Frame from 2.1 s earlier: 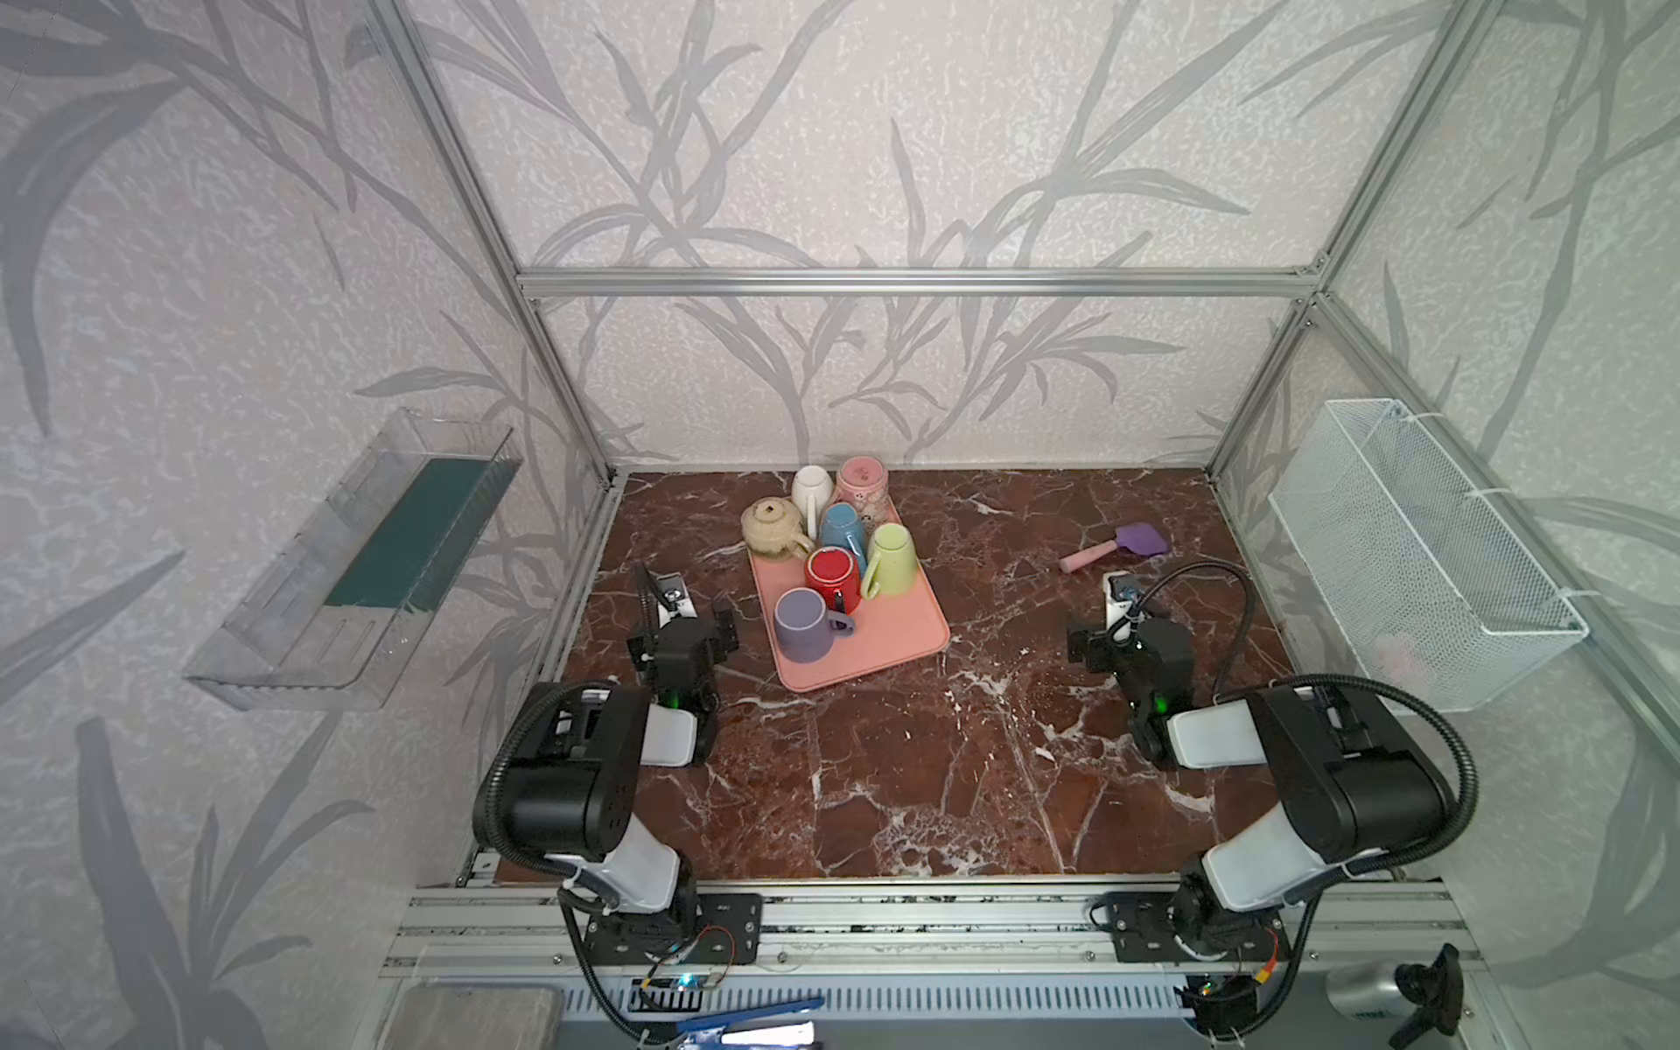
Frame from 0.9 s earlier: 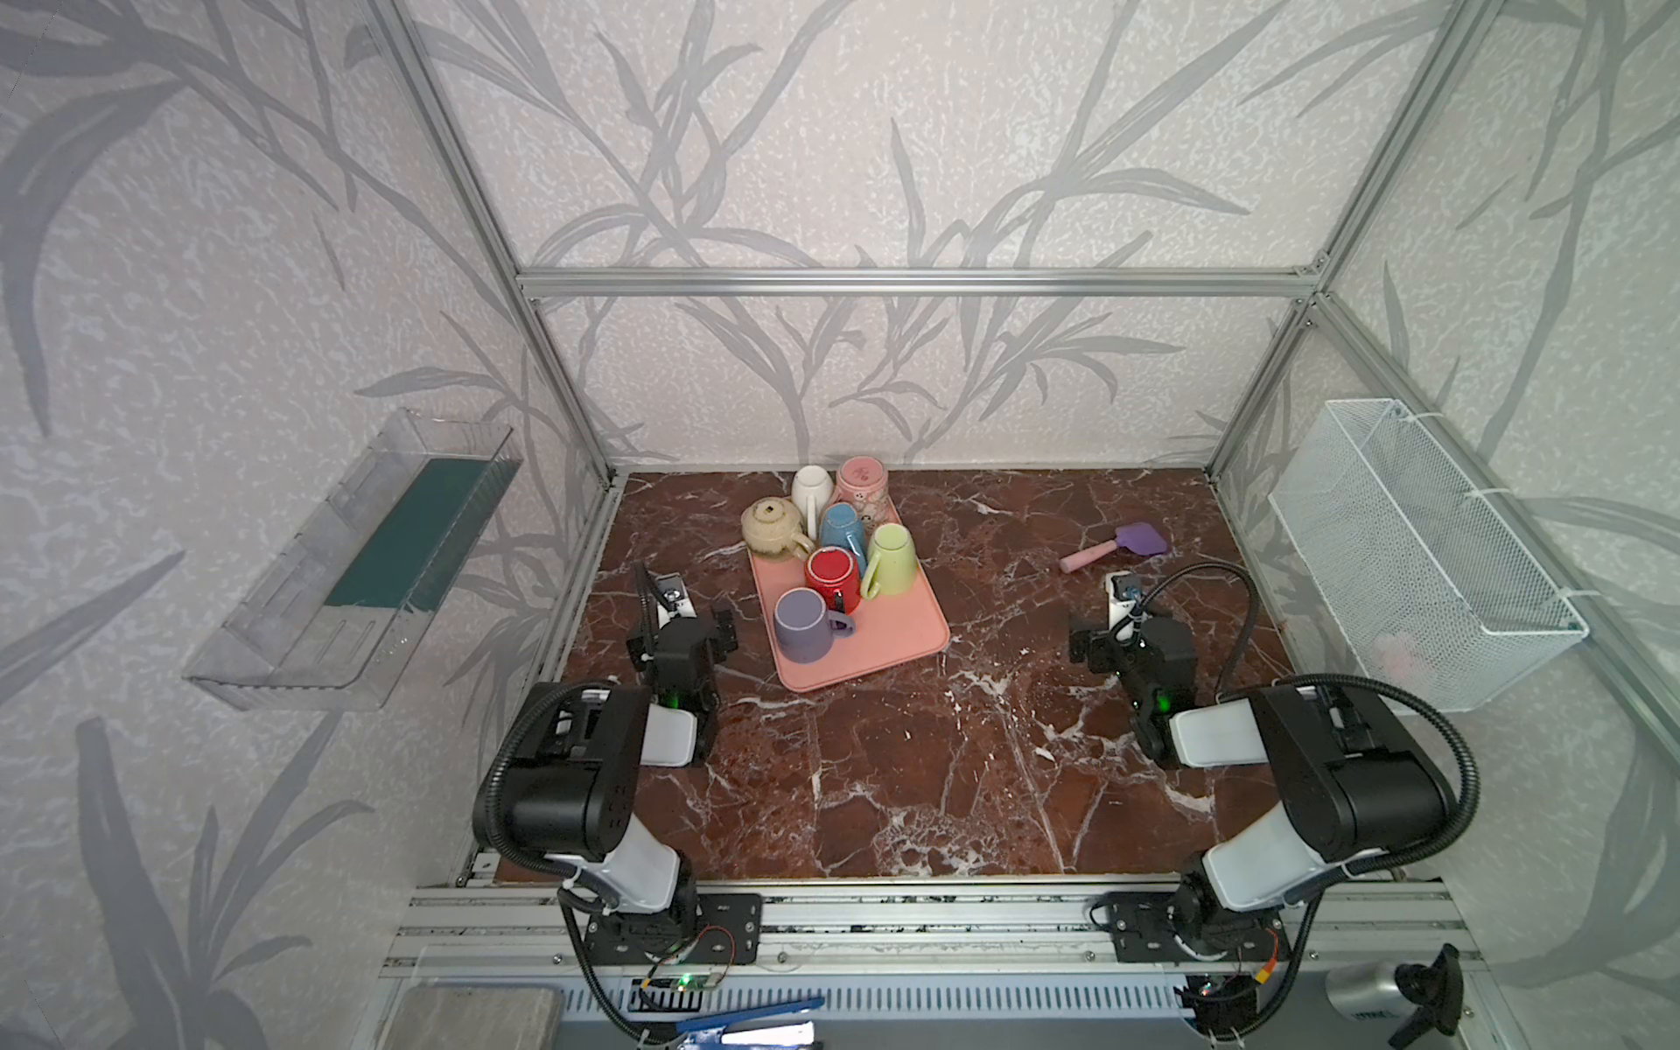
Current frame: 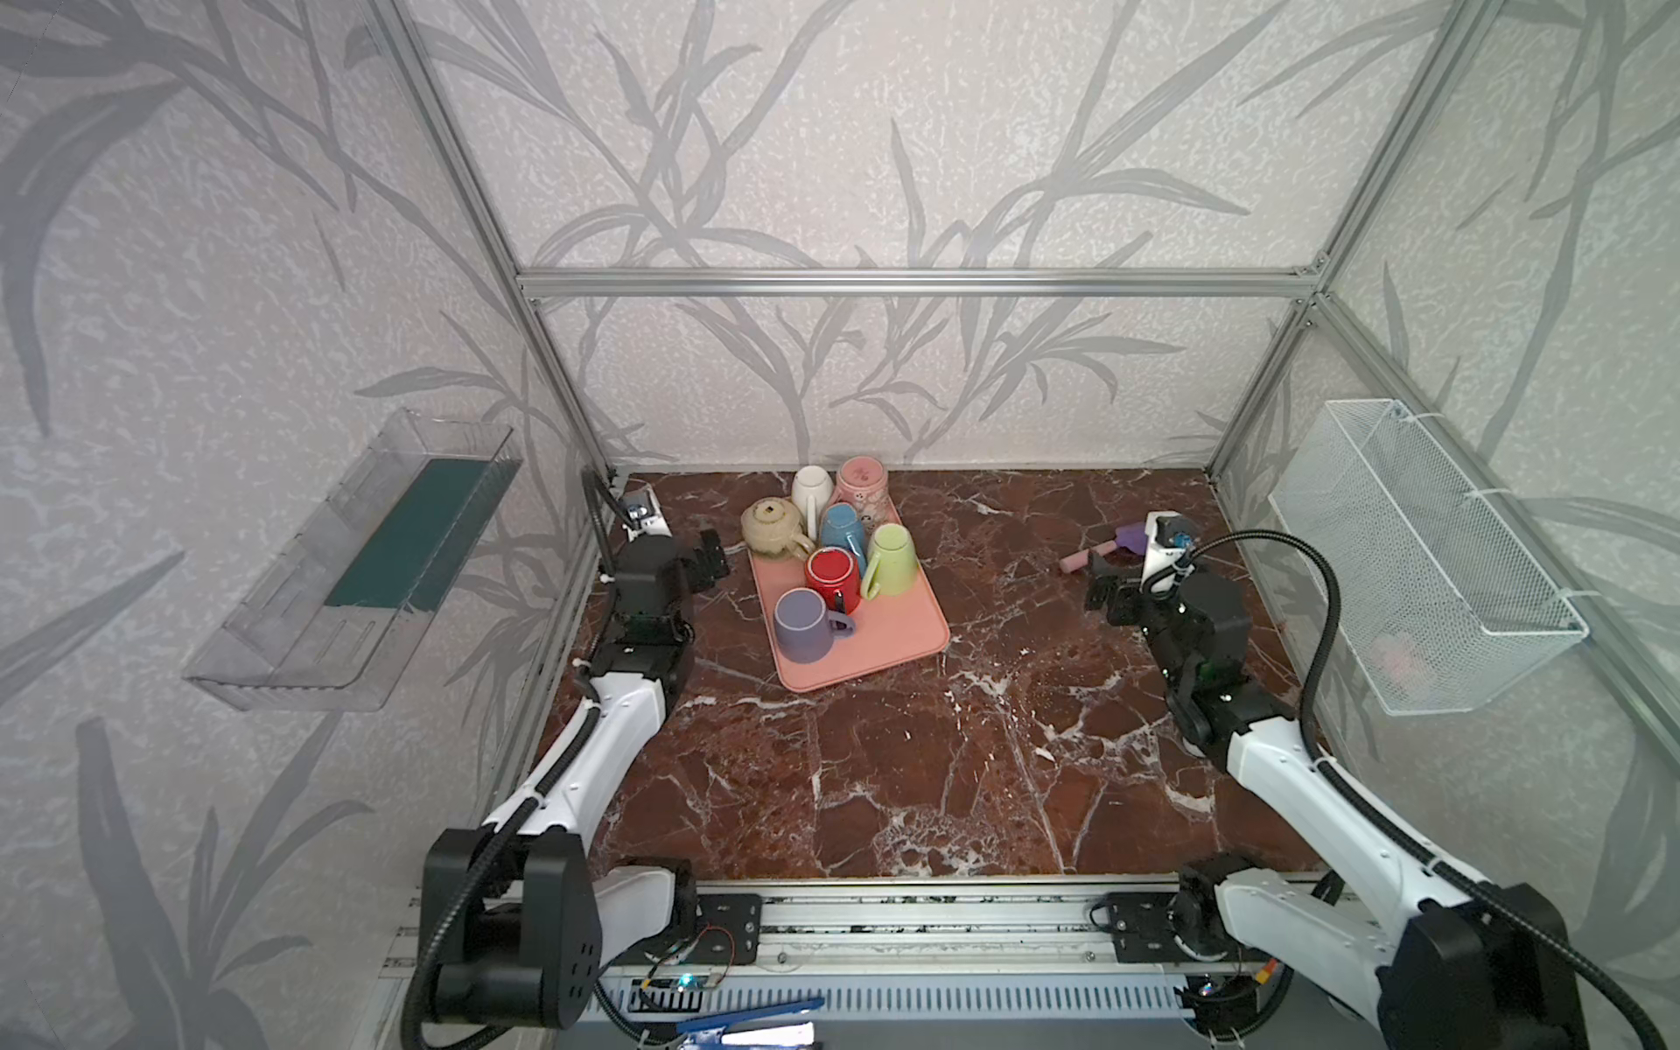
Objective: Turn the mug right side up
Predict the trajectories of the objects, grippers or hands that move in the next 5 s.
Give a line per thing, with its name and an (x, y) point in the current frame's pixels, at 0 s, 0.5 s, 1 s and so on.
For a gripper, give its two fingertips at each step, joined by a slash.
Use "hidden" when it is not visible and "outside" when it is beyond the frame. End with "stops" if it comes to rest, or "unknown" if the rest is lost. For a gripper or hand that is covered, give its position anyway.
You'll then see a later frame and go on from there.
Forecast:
pink tray: (843, 593) (843, 593) (843, 593) (843, 593) (843, 593) (844, 594) (858, 602) (900, 627) (923, 665) (942, 698) (942, 698)
purple mug: (806, 625) (806, 625) (806, 625) (806, 625) (806, 625) (807, 625) (819, 632) (853, 659) (873, 700) (890, 735) (890, 735)
red mug: (832, 580) (832, 580) (832, 580) (832, 580) (832, 580) (833, 581) (848, 590) (889, 619) (910, 656) (927, 688) (927, 688)
beige teapot: (774, 528) (774, 528) (774, 528) (774, 528) (774, 528) (775, 528) (792, 532) (841, 550) (862, 580) (877, 606) (877, 606)
white mug: (811, 493) (811, 493) (811, 493) (811, 493) (811, 493) (812, 493) (830, 499) (886, 520) (908, 551) (924, 577) (924, 577)
pink mug: (861, 488) (861, 488) (861, 488) (861, 488) (861, 488) (862, 488) (881, 495) (938, 525) (963, 556) (982, 583) (982, 583)
blue mug: (843, 533) (843, 533) (843, 533) (843, 533) (843, 533) (844, 534) (860, 543) (907, 570) (931, 605) (950, 635) (950, 635)
light green mug: (890, 559) (890, 559) (890, 559) (890, 559) (890, 559) (891, 559) (906, 569) (952, 606) (976, 643) (995, 675) (995, 675)
robot's left gripper: (629, 545)/(700, 526) (679, 568)/(720, 549) (727, 626)/(749, 611) (739, 622)/(760, 606) (755, 601)/(765, 592) (764, 595)/(766, 594) (777, 599)/(778, 598) (819, 617)/(820, 617) (846, 653)/(847, 653) (848, 681)/(850, 681) (844, 677)/(851, 674)
robot's right gripper: (1090, 552)/(1162, 548) (1015, 571)/(1059, 569) (954, 607)/(979, 608) (930, 613)/(948, 614) (922, 612)/(935, 612) (931, 611)/(934, 611) (945, 621)/(947, 622) (988, 671)/(991, 672) (1023, 722)/(1026, 722) (1036, 750)/(1039, 750) (1030, 744)/(1049, 746)

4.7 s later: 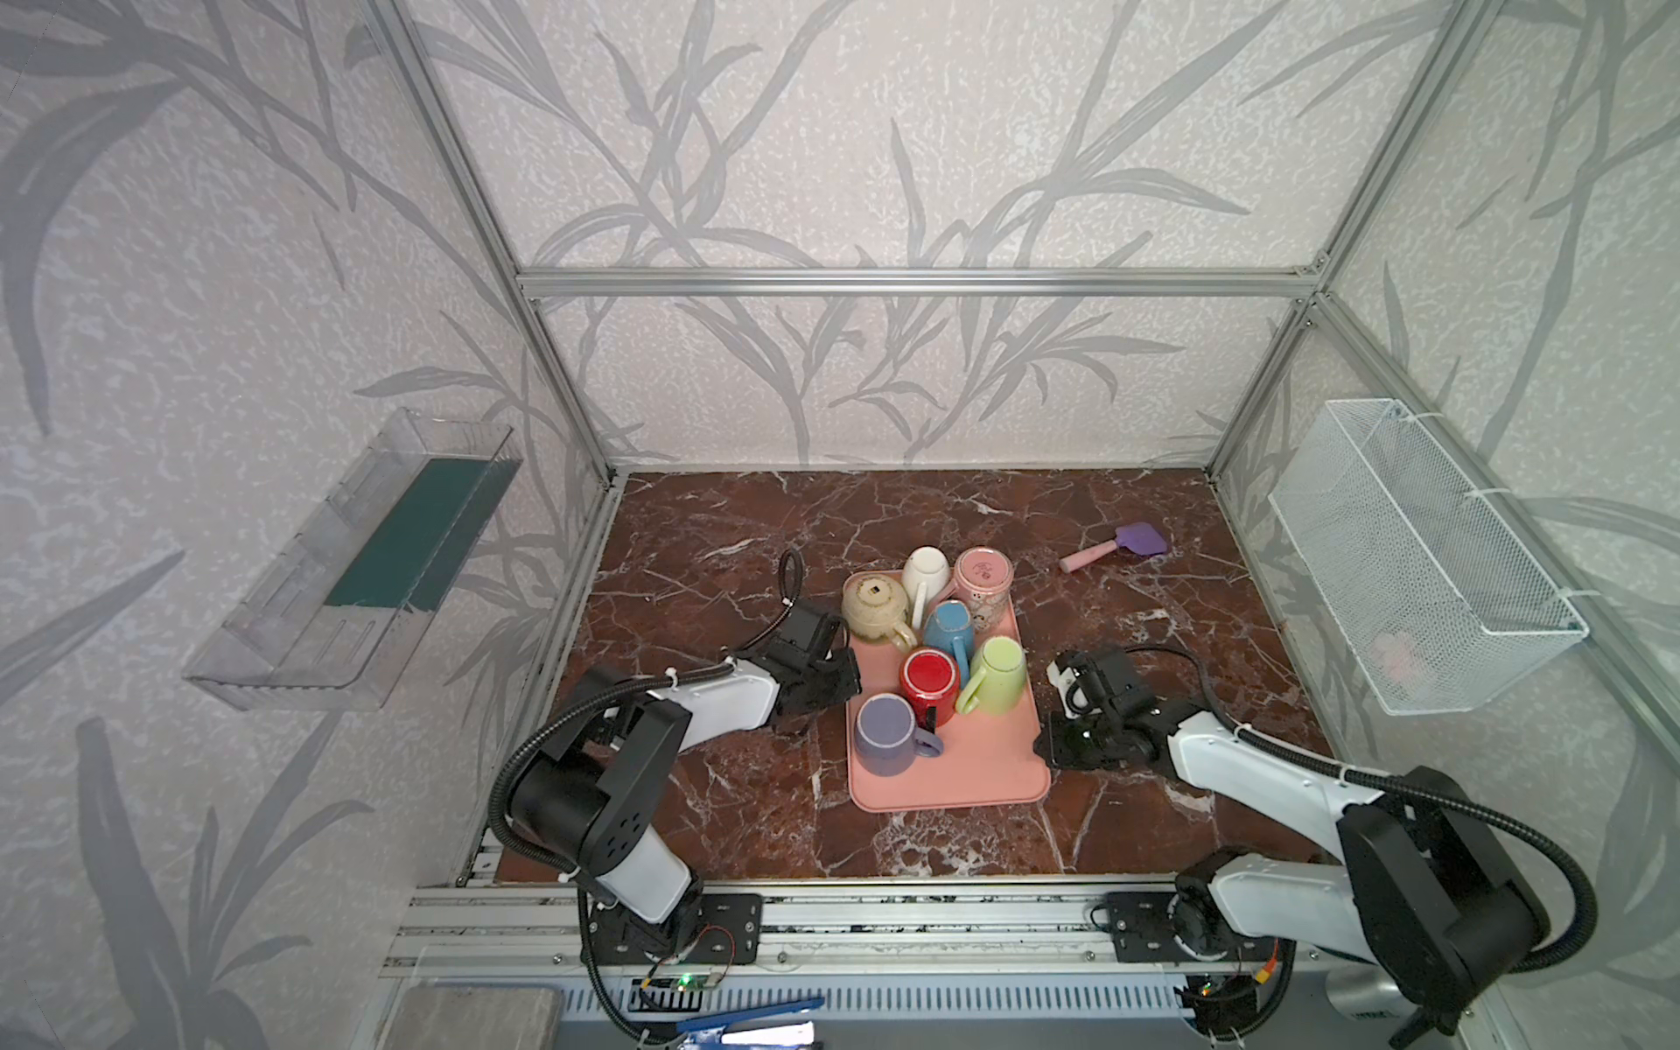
purple mug: (890, 735) (890, 735) (890, 735) (890, 735) (890, 735) (889, 735) (886, 737) (885, 737) (885, 734) (886, 724) (899, 699)
robot's left gripper: (847, 681)/(849, 680) (838, 664)/(858, 658) (812, 648)/(846, 641) (760, 663)/(826, 653) (738, 655)/(809, 652) stops
robot's right gripper: (1033, 749)/(1042, 750) (1035, 738)/(1056, 740) (1039, 714)/(1068, 713) (979, 750)/(1005, 725) (933, 757)/(950, 728) (925, 766)/(937, 738) (914, 756)/(923, 729) (916, 768)/(922, 748) (916, 756)/(921, 746) (915, 757)/(920, 748) (927, 731)/(933, 723)

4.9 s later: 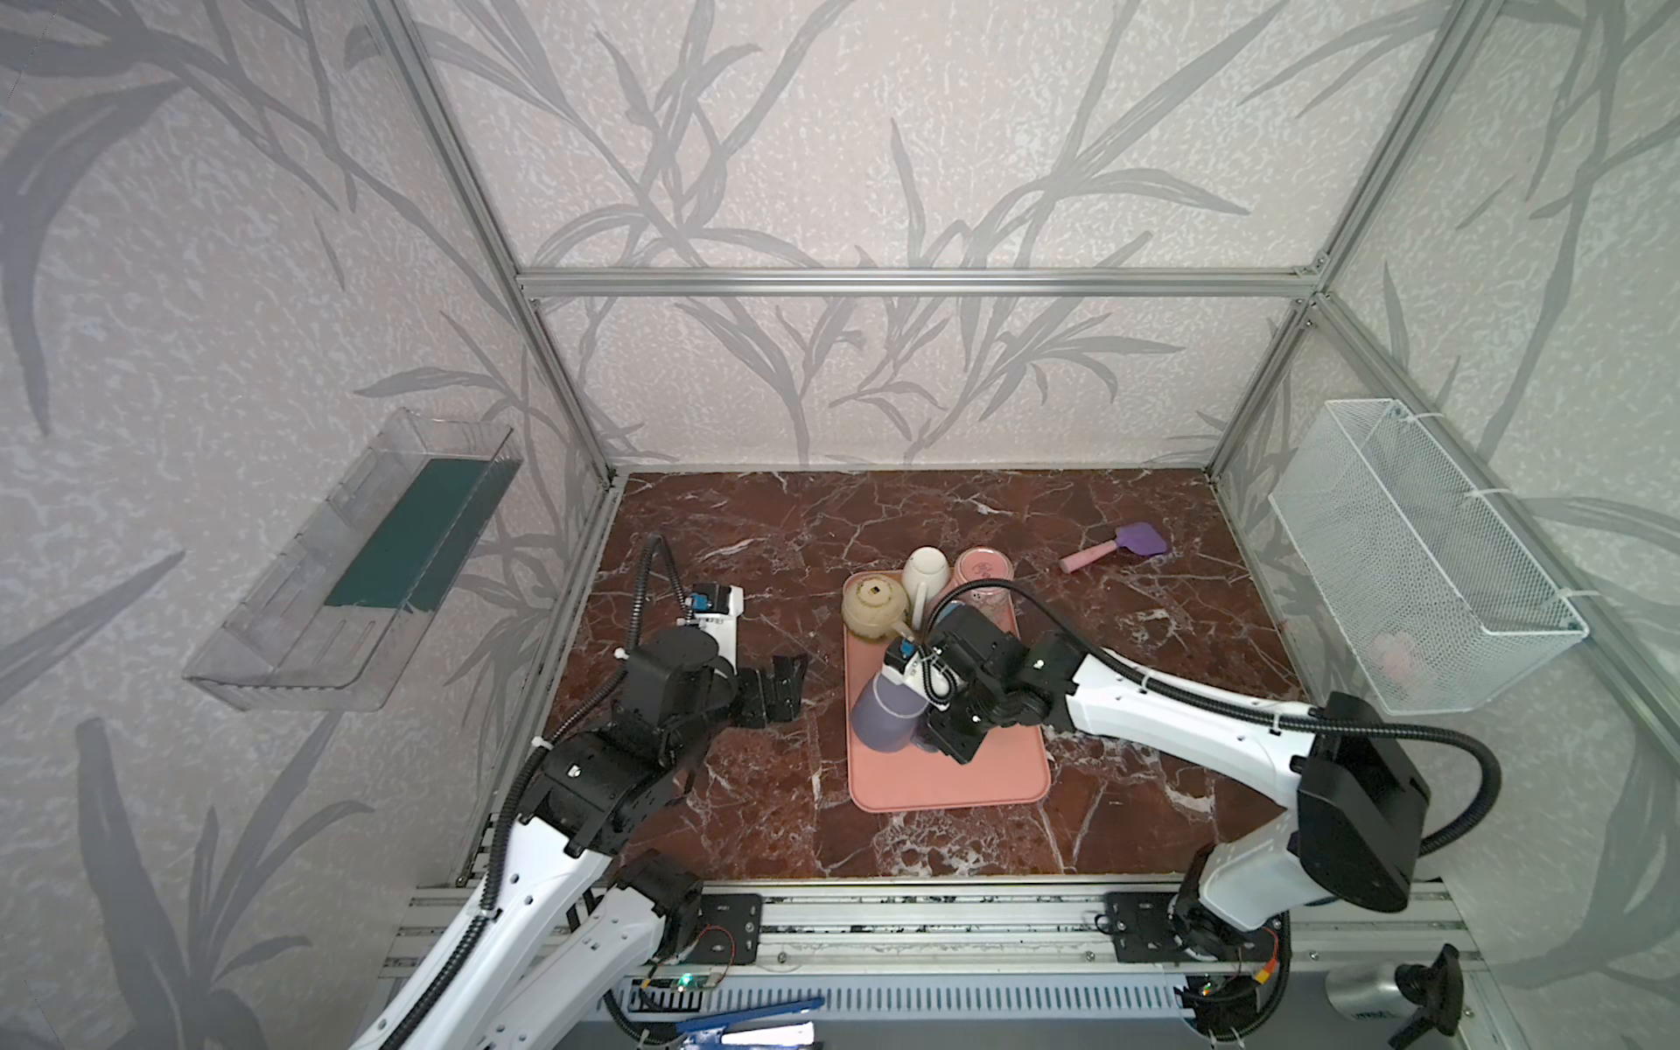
purple mug: (890, 711) (937, 651) (973, 576) (966, 514) (952, 477) (948, 471) (943, 480) (931, 505) (916, 534) (899, 558) (895, 556)
robot's left gripper: (734, 655)/(804, 657) (757, 643)/(820, 642) (824, 625)/(866, 620) (884, 571)/(910, 565) (917, 530)/(933, 523) (929, 515)/(937, 510) (935, 507)/(938, 505) (933, 511)/(935, 510) (905, 580)/(907, 579) (892, 598)/(894, 597) (892, 599)/(894, 598)
robot's right gripper: (922, 736)/(928, 728) (958, 694)/(965, 688) (981, 618)/(986, 616) (962, 542)/(965, 543) (949, 517)/(950, 519) (944, 506)/(944, 507) (944, 505)/(943, 506) (942, 508)/(942, 509) (917, 577)/(918, 579) (910, 589)/(911, 591) (909, 591)/(910, 592)

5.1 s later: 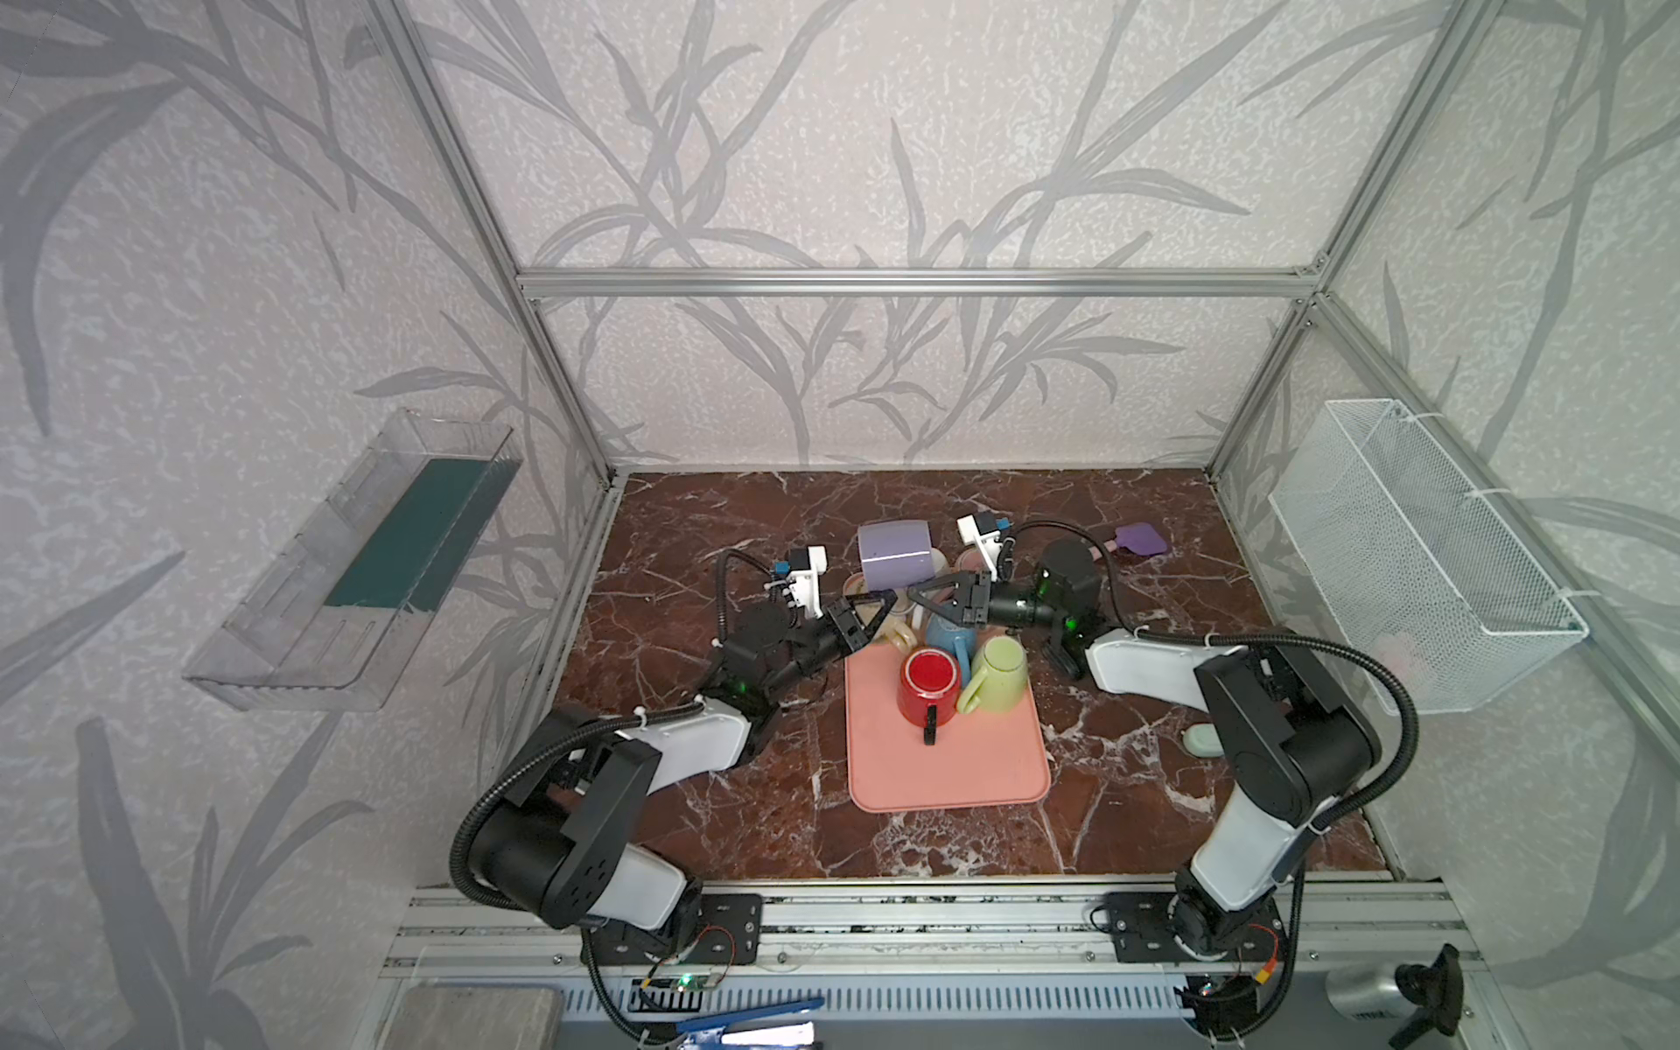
purple mug: (895, 556) (895, 551) (892, 553) (869, 562) (808, 577) (758, 574) (740, 557) (726, 542) stops
robot's left gripper: (893, 598)/(895, 597) (896, 592)/(900, 590) (899, 593)/(901, 591) (879, 604)/(882, 602) (818, 616)/(822, 613) (754, 603)/(761, 600) (732, 575)/(740, 573) (716, 573)/(723, 573) stops
robot's right gripper: (908, 592)/(909, 593) (906, 587)/(907, 588) (903, 588)/(904, 589) (898, 598)/(900, 599) (902, 604)/(905, 605) (909, 628)/(921, 624) (920, 654)/(962, 637) stops

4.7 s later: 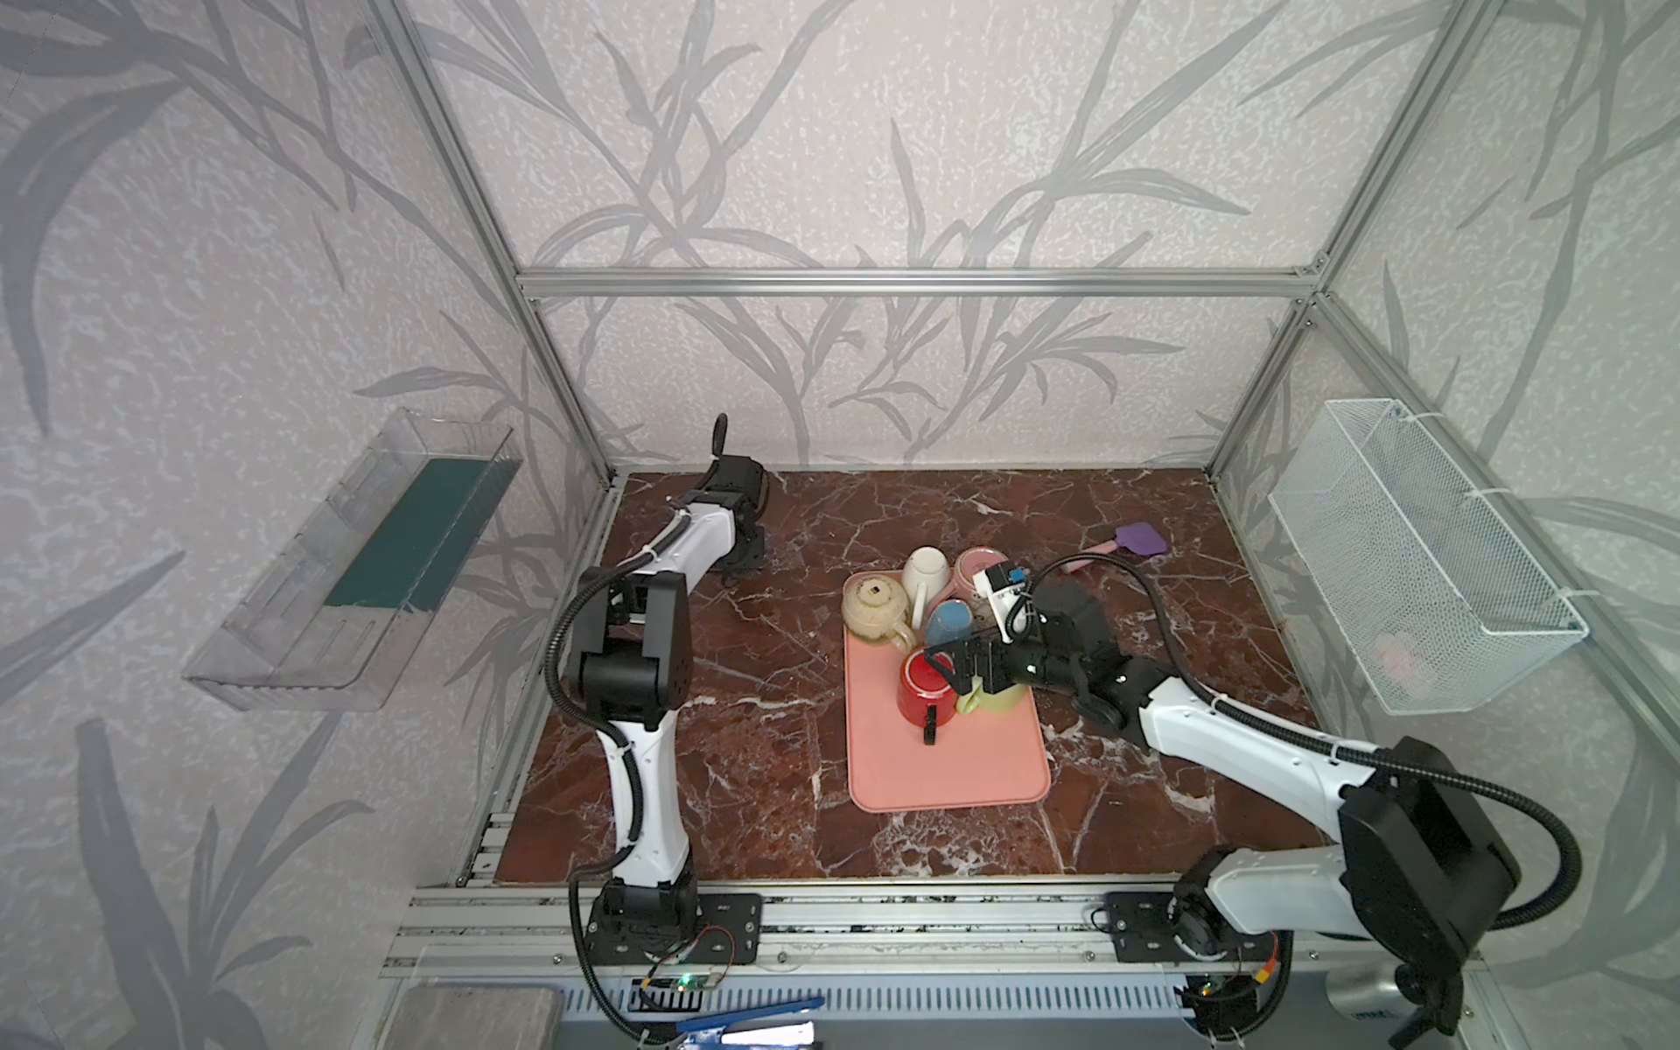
red mug: (927, 688) (927, 688) (927, 688) (927, 688) (927, 688) hidden hidden hidden hidden (906, 688) (910, 657)
robot's left gripper: (722, 560)/(728, 560) (713, 562)/(730, 562) (699, 541)/(755, 536) (725, 566)/(795, 555) (725, 625)/(791, 611) (727, 658)/(790, 647) (731, 663)/(795, 657) (733, 668)/(797, 664) (734, 668)/(798, 665) (731, 667)/(796, 662) (742, 675)/(803, 666)
robot's right gripper: (926, 654)/(971, 639) (930, 657)/(977, 643) (926, 666)/(977, 644) (930, 707)/(973, 685) (925, 732)/(970, 714) (920, 718)/(956, 709) (917, 712)/(944, 706) (924, 714)/(941, 710) (928, 713)/(937, 711) (921, 715)/(931, 712) (930, 694)/(938, 692)

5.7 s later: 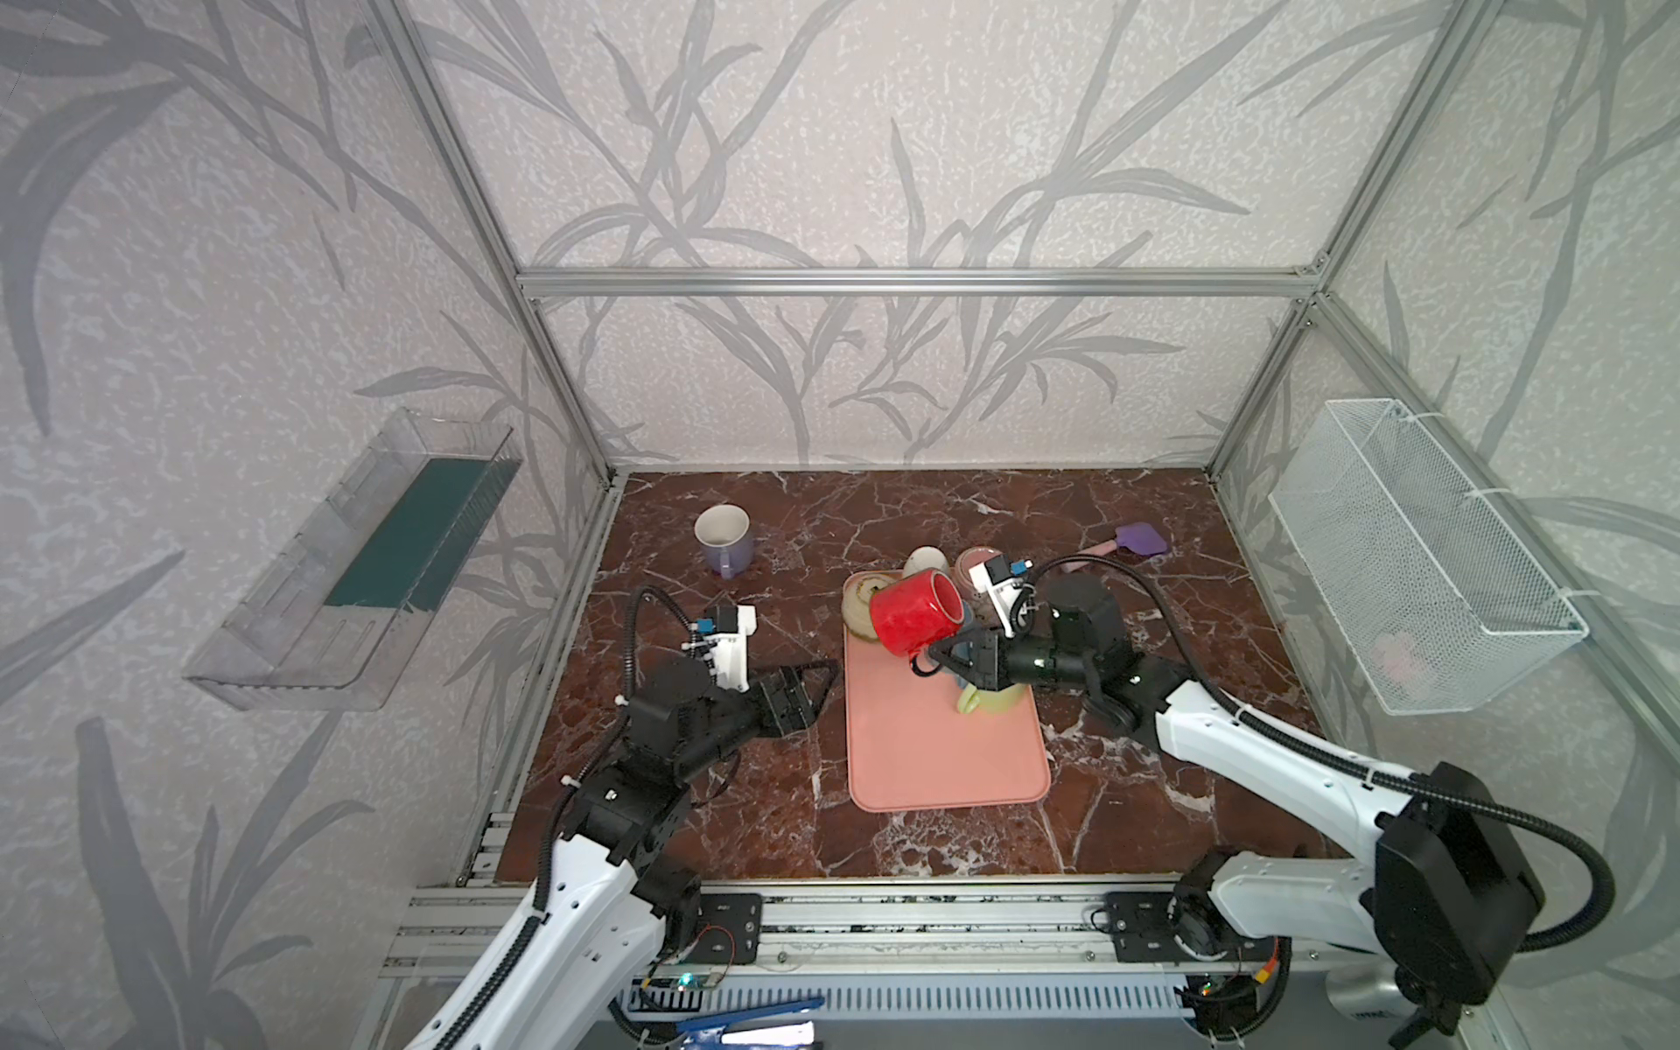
red mug: (916, 614) (911, 591) (906, 577) (908, 572) (909, 566) (911, 563) (913, 568) (891, 572) (854, 575) (808, 569) (777, 556)
robot's left gripper: (793, 670)/(837, 666) (838, 641)/(859, 639) (883, 635)/(901, 638) (906, 616)/(919, 619) (914, 607)/(920, 608) (916, 609)/(919, 609) (915, 610)/(917, 610) (902, 620)/(905, 621) (865, 624)/(868, 624) (816, 613)/(821, 612) (779, 604)/(785, 602)
robot's right gripper: (931, 650)/(935, 648) (930, 621)/(931, 621) (922, 615)/(922, 615) (923, 609)/(922, 609) (924, 600)/(922, 600) (919, 603)/(918, 602) (919, 606)/(918, 604) (921, 612)/(919, 611) (923, 619)/(927, 618) (925, 627)/(943, 619) (928, 643)/(970, 626)

